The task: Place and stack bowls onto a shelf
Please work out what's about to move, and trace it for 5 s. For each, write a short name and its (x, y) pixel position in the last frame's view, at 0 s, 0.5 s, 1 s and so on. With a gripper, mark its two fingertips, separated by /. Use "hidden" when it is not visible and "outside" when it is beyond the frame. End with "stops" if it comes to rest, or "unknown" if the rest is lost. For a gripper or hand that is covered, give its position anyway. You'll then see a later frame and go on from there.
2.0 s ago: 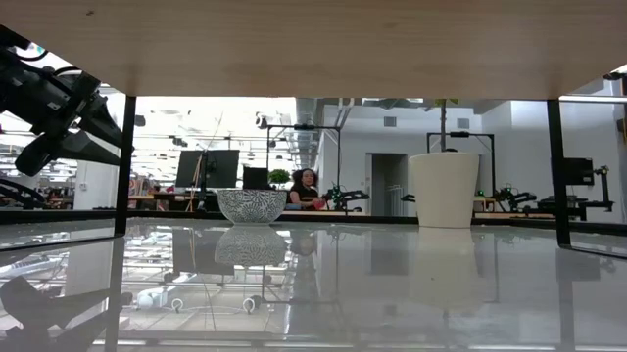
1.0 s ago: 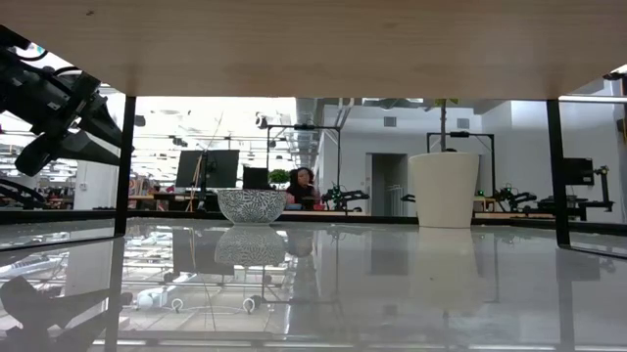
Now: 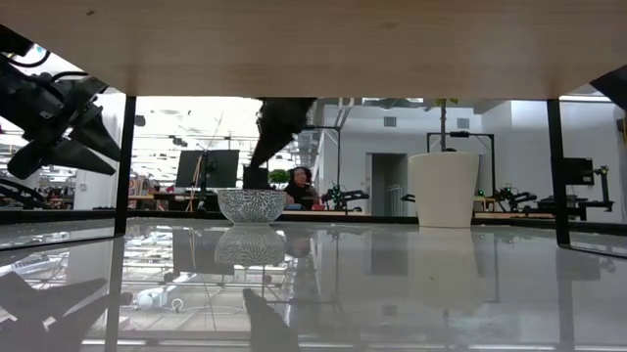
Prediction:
black and white patterned bowl: (252, 205) (252, 205) (262, 204) (275, 166) (278, 110) hidden hidden hidden hidden hidden hidden
right gripper: (251, 168)/(258, 164) (250, 189)/(263, 187) (259, 202)/(268, 196) (268, 174)/(274, 163) (269, 117)/(275, 107) outside outside outside outside outside outside

